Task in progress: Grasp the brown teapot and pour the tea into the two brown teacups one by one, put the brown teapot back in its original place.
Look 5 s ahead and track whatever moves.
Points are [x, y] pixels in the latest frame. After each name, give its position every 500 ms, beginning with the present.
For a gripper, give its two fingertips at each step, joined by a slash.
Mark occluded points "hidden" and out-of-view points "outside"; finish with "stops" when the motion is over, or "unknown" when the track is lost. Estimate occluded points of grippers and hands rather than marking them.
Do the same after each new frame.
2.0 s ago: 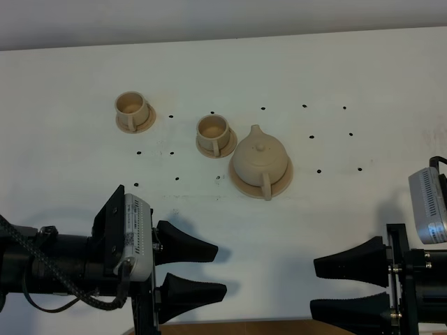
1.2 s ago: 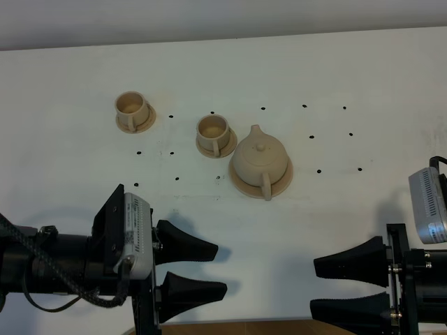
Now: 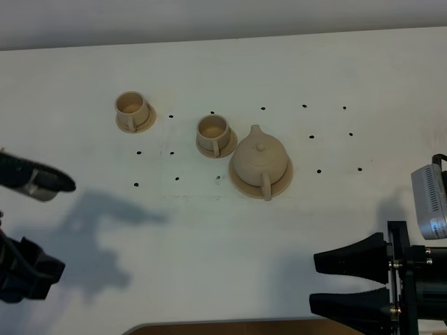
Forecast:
left gripper: [74, 186]/[63, 269] [62, 260]/[49, 318] [36, 299]/[21, 332] [11, 311]/[3, 334] outside outside outside outside outside outside outside
right gripper: [310, 303]/[315, 263] [310, 301]/[315, 262] [310, 301]/[315, 262] [310, 301]/[315, 262] [310, 299]/[315, 260] [309, 291]/[315, 253] [305, 262]/[312, 229] [304, 178]/[319, 159] [308, 147]/[319, 142] [280, 172]/[305, 166] [255, 187]/[287, 181]

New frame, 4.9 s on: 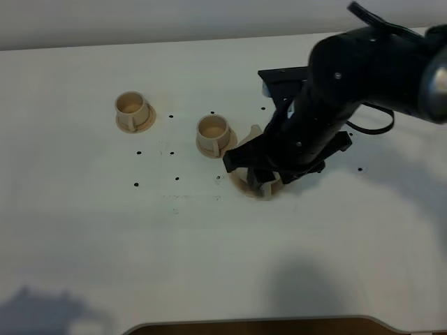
brown teapot: [261, 161] [261, 161] [261, 161] [261, 161] [261, 161] [261, 161] [261, 161] [259, 160] [258, 159] [258, 158] [257, 146]
right gripper: [256, 188]/[287, 181] [252, 181]/[284, 175] [254, 184]/[285, 179] [254, 189]/[284, 183] [253, 189]/[282, 182] [252, 187]/[281, 180] [254, 190]/[281, 184] [258, 191]/[278, 185] [261, 191]/[275, 187] [263, 189]/[273, 186] [266, 174]/[275, 171]

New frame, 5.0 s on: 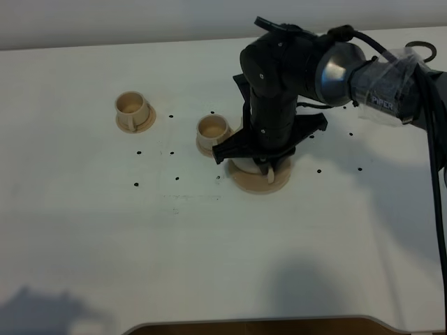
brown teapot: [257, 146] [261, 142] [258, 121] [226, 103] [194, 85] [160, 90] [159, 82] [161, 77] [162, 73] [160, 71] [158, 68]
right gripper: [265, 174]/[275, 171] [271, 169]/[280, 166] [271, 148]/[279, 144] [246, 126]/[252, 121] [221, 105]/[226, 99] [188, 104]/[193, 98] [187, 90]/[191, 84] [189, 80]/[191, 74] [190, 71]/[191, 65] [188, 66]/[188, 60] [186, 60]/[186, 54]

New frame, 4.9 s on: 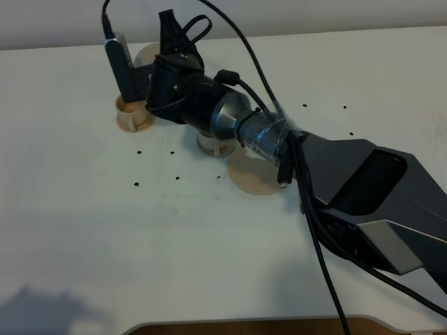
brown teapot: [159, 69] [157, 66] [157, 65] [157, 65] [158, 64] [158, 62] [156, 61] [154, 60] [155, 62] [157, 65] [166, 73]
right gripper: [186, 61]/[186, 55] [184, 54]/[185, 50] [182, 51]/[185, 48] [181, 50]/[185, 47] [179, 47]/[183, 45] [178, 43]/[182, 43] [174, 41]/[178, 40] [170, 39]/[174, 38] [172, 41]/[176, 40] [177, 46]/[181, 45] [191, 61]/[193, 56]

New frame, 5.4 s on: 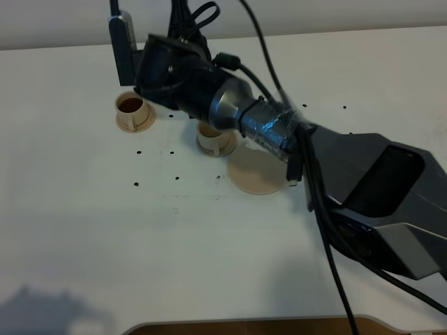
brown teapot: [170, 70] [158, 109] [145, 130] [141, 121] [164, 108] [200, 105] [232, 110] [249, 104] [251, 102] [252, 100] [250, 97]
right gripper: [198, 64]/[198, 57] [187, 118]/[190, 111] [175, 140]/[179, 134] [172, 131]/[176, 125] [195, 121]/[199, 114] [231, 119]/[235, 112] [263, 117]/[266, 110] [281, 105]/[281, 98] [281, 99]/[281, 93] [281, 92]/[281, 87] [277, 87]/[279, 83]

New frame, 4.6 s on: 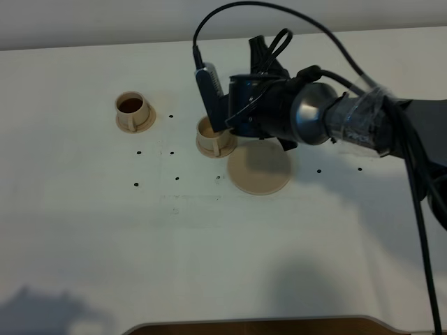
brown teapot: [252, 100] [250, 97] [247, 93] [245, 90] [243, 88] [242, 85] [240, 83] [240, 81] [239, 80] [237, 78] [236, 77]
right gripper: [281, 91]/[281, 85] [276, 85]/[278, 82] [271, 80]/[274, 80] [267, 74]/[271, 76] [264, 69]/[269, 71] [261, 63]/[267, 66] [258, 59]/[264, 62] [256, 55]/[262, 58] [254, 52]/[260, 55] [250, 49]/[257, 51] [248, 48]/[255, 50]

